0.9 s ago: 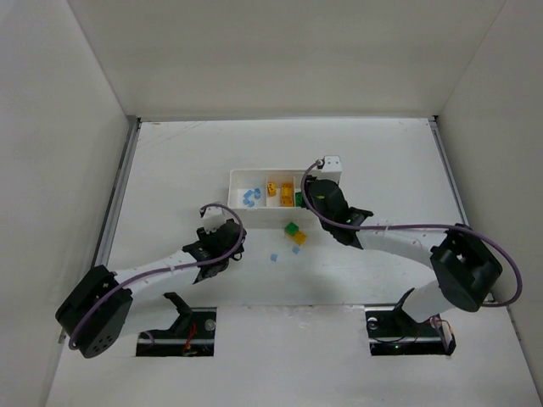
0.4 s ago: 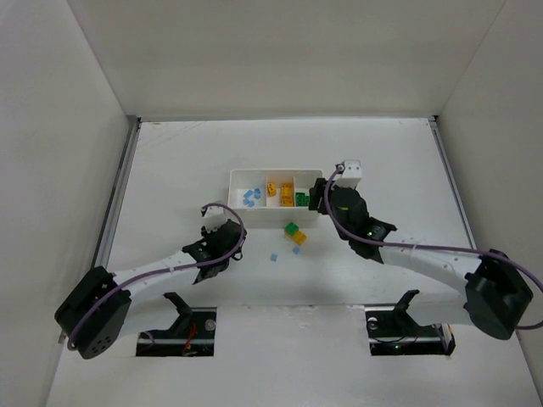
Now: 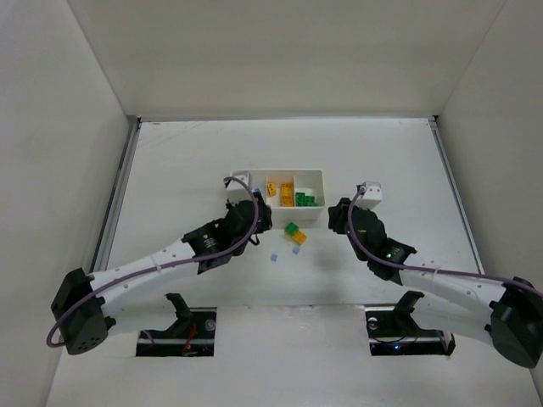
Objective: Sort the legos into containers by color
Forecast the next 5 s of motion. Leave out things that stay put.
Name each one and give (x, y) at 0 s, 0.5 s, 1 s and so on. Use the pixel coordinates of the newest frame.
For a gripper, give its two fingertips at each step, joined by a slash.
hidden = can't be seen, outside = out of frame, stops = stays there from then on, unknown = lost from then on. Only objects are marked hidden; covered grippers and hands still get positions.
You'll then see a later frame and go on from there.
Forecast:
yellow long lego brick: (298, 237) (298, 237) (298, 237) hidden (298, 237) (290, 227) (277, 218) (270, 216) (265, 213) (269, 203) (275, 197)
green square lego brick: (291, 229) (291, 229) (291, 229) hidden hidden hidden hidden hidden (298, 197) (301, 193) (300, 192)
robot's left gripper: (259, 211)/(269, 210) (299, 186)/(308, 186) (295, 183)/(308, 183) (258, 204)/(271, 203) (235, 230)/(248, 228) (253, 233)/(271, 232) (266, 227)/(281, 226) (273, 224)/(279, 224) (263, 220)/(269, 219) (269, 213)/(276, 213) (275, 192)/(286, 190)
robot's right gripper: (330, 207)/(339, 208) (321, 228)/(333, 228) (302, 242)/(320, 238) (285, 232)/(304, 225) (286, 226)/(295, 223) (289, 205)/(299, 203) (276, 210)/(285, 209) (272, 206)/(279, 206) (304, 187)/(311, 189) (304, 188)/(320, 190) (301, 216)/(318, 215)

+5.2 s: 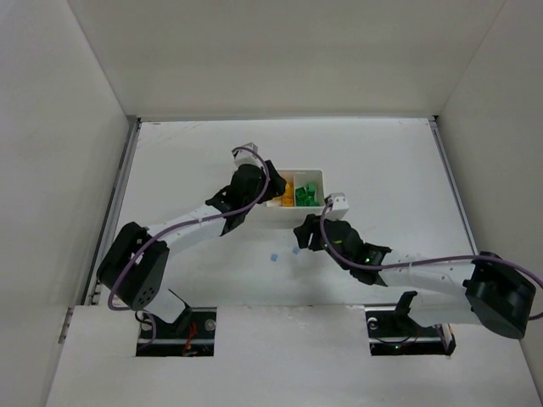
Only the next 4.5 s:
small light blue lego: (295, 250) hidden hidden hidden hidden hidden (252, 198) (250, 197) hidden (250, 197)
small light blue lego: (273, 257) (273, 257) hidden hidden hidden hidden hidden hidden hidden (246, 194)
robot's left gripper: (269, 185)/(285, 182) (264, 214)/(275, 213) (257, 246)/(271, 248) (264, 256)/(279, 259) (272, 255)/(278, 256) (262, 233)/(267, 233) (237, 222)/(242, 221) (245, 204)/(250, 203) (229, 189)/(259, 183) (187, 218)/(214, 203)
robot's right gripper: (295, 229)/(309, 227) (288, 246)/(298, 243) (294, 247)/(298, 245) (297, 238)/(300, 237) (303, 228)/(306, 227) (293, 215)/(296, 214) (254, 184)/(262, 184) (278, 191)/(291, 191) (305, 211)/(322, 211) (349, 203)/(372, 213)

